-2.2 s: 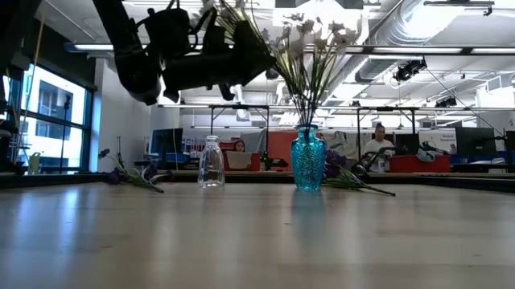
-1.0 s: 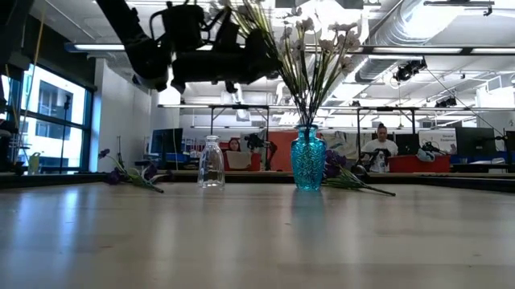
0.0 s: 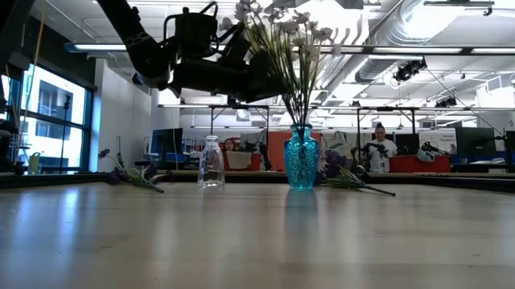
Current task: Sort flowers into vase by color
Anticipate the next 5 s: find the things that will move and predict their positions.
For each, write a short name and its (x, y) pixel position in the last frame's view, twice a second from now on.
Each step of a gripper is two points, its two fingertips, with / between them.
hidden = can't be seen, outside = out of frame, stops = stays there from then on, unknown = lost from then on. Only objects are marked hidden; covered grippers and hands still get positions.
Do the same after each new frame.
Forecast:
white flower bunch: (275, 55) (281, 49) (280, 50) (284, 62) (290, 73) (288, 79) stops
purple flower bunch: (134, 177) (134, 177) (134, 177) (134, 177) (134, 177) (134, 177) (134, 177) (134, 177) (136, 175) (145, 168) (160, 142)
robot's left gripper: (283, 91)/(286, 89) (287, 89)/(295, 82) (270, 60)/(277, 51) (281, 74)/(282, 74) (279, 81)/(281, 80) (240, 68)/(245, 62) (137, 129)/(152, 121) (121, 162)/(140, 157) (133, 179)/(154, 175) (127, 192)/(147, 189) (148, 151)/(148, 151)

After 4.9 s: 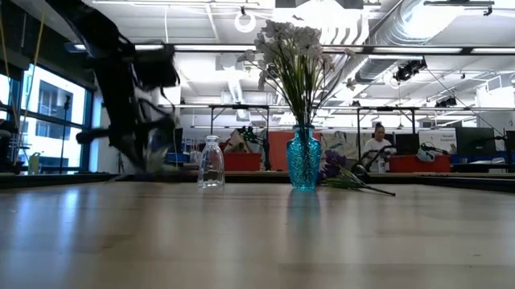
purple flower bunch: (153, 163) (186, 58) (209, 31) (223, 57) (222, 61) (226, 65) (228, 70) (220, 91) (219, 99) stops
robot's left gripper: (142, 168)/(143, 168) (186, 50)/(186, 50) (213, 51)/(213, 51) (225, 77)/(225, 77) (222, 78)/(222, 78) (225, 87)/(225, 87) (228, 87)/(229, 86) (216, 104)/(218, 101) (187, 79)/(193, 69) (180, 43)/(181, 23) (192, 39)/(195, 18)
robot's right gripper: outside outside outside outside outside outside outside outside outside outside (376, 126)/(395, 141)

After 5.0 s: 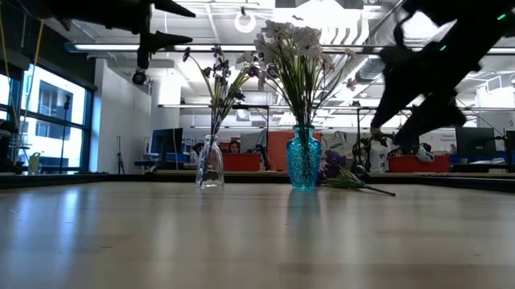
purple flower bunch: (344, 176) (344, 176) (344, 176) (381, 171) (369, 136) hidden hidden hidden hidden hidden hidden
robot's left gripper: (192, 39)/(195, 18) (195, 33)/(197, 11) (195, 32)/(197, 11) (177, 7)/outside outside outside outside outside outside outside outside
robot's right gripper: (376, 126)/(395, 141) (357, 167)/(380, 172) (346, 190)/(368, 189) (411, 179)/(413, 179) (419, 140)/(419, 141) outside outside outside outside outside outside

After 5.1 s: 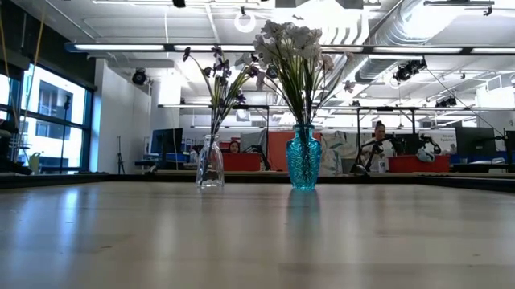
purple flower bunch: hidden hidden (186, 45) (193, 59) (199, 72) (198, 83) (196, 95) (196, 100) stops
robot's left gripper: outside (180, 17)/(180, 16) (193, 52)/(193, 52) (204, 73)/(204, 73) (208, 83)/(209, 82) (206, 91)/(211, 82) (189, 83)/(196, 75) (180, 67)/(187, 57) (184, 25)/(188, 9) outside outside

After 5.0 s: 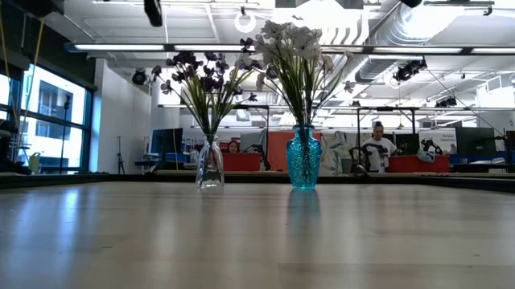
robot's left gripper: outside (161, 6)/(161, 6) (143, 34)/(143, 34) (142, 33)/(142, 33) (143, 37)/(143, 37) (143, 37)/(143, 37) (143, 37)/(143, 37) (143, 37)/(143, 37) (137, 36)/(137, 36) (131, 66)/(131, 66) (131, 66)/(131, 66)
robot's right gripper: outside outside outside outside (433, 8)/(432, 10) (407, 33)/(407, 33) (427, 51)/(426, 51) (434, 88)/(434, 88) (436, 63)/(436, 63) (439, 39)/(439, 39) (439, 50)/(439, 50)

